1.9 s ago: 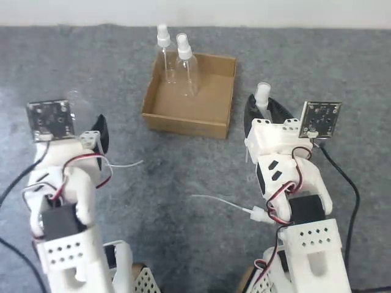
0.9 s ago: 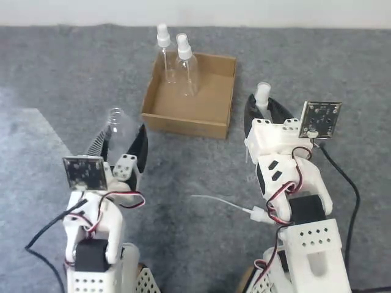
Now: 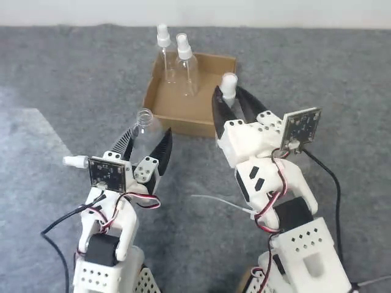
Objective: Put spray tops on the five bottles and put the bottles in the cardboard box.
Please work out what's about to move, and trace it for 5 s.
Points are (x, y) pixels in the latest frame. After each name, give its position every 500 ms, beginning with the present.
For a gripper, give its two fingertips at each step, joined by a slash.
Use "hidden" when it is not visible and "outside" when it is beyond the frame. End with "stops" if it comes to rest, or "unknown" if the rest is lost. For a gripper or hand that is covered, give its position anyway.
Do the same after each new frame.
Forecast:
white spray top with tube: (227, 96) (218, 81) (214, 65) (182, 59) (155, 57) (152, 72) (149, 87) (147, 99) (146, 107) (146, 113) (148, 115)
right gripper: (218, 86)/(236, 86) (208, 73)/(229, 72) (203, 59)/(232, 56) (170, 51)/(196, 48) (142, 48)/(167, 45) (139, 64)/(162, 60) (136, 80)/(156, 76) (133, 93)/(153, 88) (132, 102)/(151, 96) (133, 109)/(152, 101) (136, 113)/(158, 103)

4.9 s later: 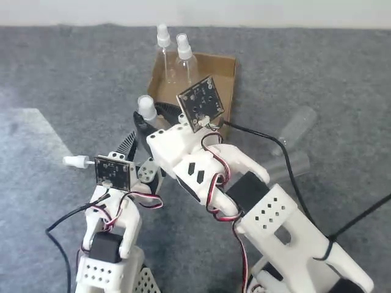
clear plastic bottle: (149, 138) (148, 137) (148, 137) (148, 137) (143, 136) (138, 132) (142, 127) (145, 123) (124, 111) (110, 90) (89, 75)
white spray top with tube: (148, 115) (147, 112) (147, 112) (147, 112) (140, 111) (133, 107) (137, 107) (139, 108) (114, 94) (95, 65) (75, 49)
left gripper: (137, 129)/(172, 132) (136, 129)/(171, 131) (136, 129)/(171, 131) (136, 129)/(171, 131) (130, 127)/(165, 127) (124, 121)/(160, 119) (127, 116)/(168, 113) (129, 113)/(172, 111) (107, 105)/(148, 98) (95, 85)/(132, 75) (77, 70)/(107, 58)
right gripper: (135, 111)/(155, 103) (139, 123)/(168, 104) (148, 115)/(177, 96) (145, 111)/(173, 93) (186, 116)/(215, 100) (217, 118)/(246, 107) (221, 123)/(248, 117) (219, 127)/(245, 121) stops

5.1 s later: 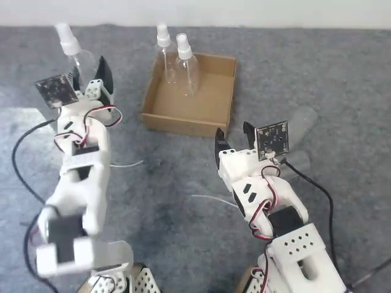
clear plastic bottle: (85, 73) (92, 86) (97, 94) (105, 99) (108, 98) (125, 90) (127, 90) (126, 90) (122, 91) (116, 92) (106, 93)
white spray top with tube: (71, 46) (83, 62) (91, 72) (101, 76) (112, 74) (155, 51) stops
left gripper: (73, 67)/(102, 56) (79, 79)/(107, 70) (83, 85)/(112, 77) (92, 90)/(122, 84) (93, 89)/(130, 86) (92, 90)/(128, 87) (78, 96)/(112, 88) (77, 86)/(111, 82) (88, 89)/(122, 90) (93, 95)/(126, 98) (91, 100)/(123, 104)

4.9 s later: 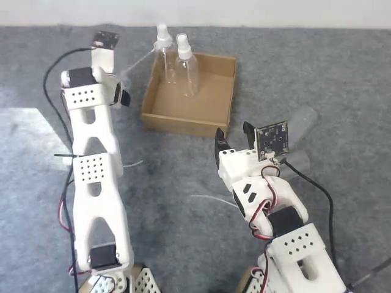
clear plastic bottle: (112, 93) (82, 93) (84, 107) (106, 127) (118, 139) stops
white spray top with tube: (154, 49) (153, 49) (153, 49) (153, 49) (153, 49) (153, 49) (153, 49) (149, 45) (123, 38) (129, 41) (129, 41)
white spray top with tube: (87, 162) (87, 162) (87, 162) (85, 168) (83, 171) stops
left gripper: (97, 100)/(129, 104) (70, 104)/(100, 104) (72, 121)/(103, 122) (74, 118)/(107, 118) (81, 102)/(116, 101) (101, 79)/(135, 81) (115, 70)/(136, 72) (121, 68)/(129, 69) (108, 71)/(115, 73) (94, 72)/(108, 73) (98, 74)/(128, 73)

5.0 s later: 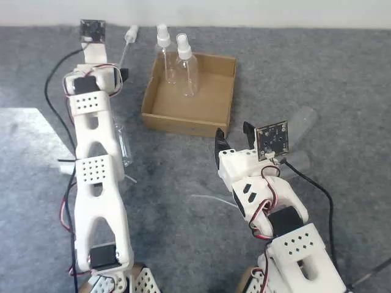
left gripper: (98, 74)/(128, 73) (97, 74)/(124, 74) (96, 74)/(120, 74) (95, 75)/(116, 75) (93, 75)/(118, 75) stops

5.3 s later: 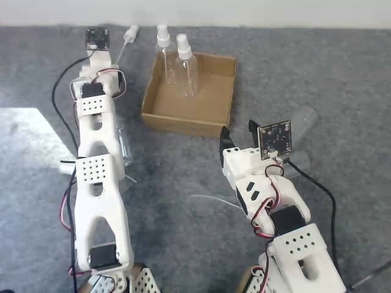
white spray top with tube: (127, 40) (127, 40) (127, 40) (127, 40) (128, 40) (132, 41) (129, 48) (121, 58) (111, 67) (98, 86) (87, 107)
left gripper: (101, 73)/(121, 73) (104, 72)/(121, 71) (106, 71)/(121, 71) (109, 71)/(121, 71) (112, 71)/(120, 71) (114, 71)/(118, 71) (110, 76)/(114, 76) (99, 78)/(102, 78) (82, 80)/(85, 80) (63, 81)/(67, 81) (48, 82)/(52, 82)

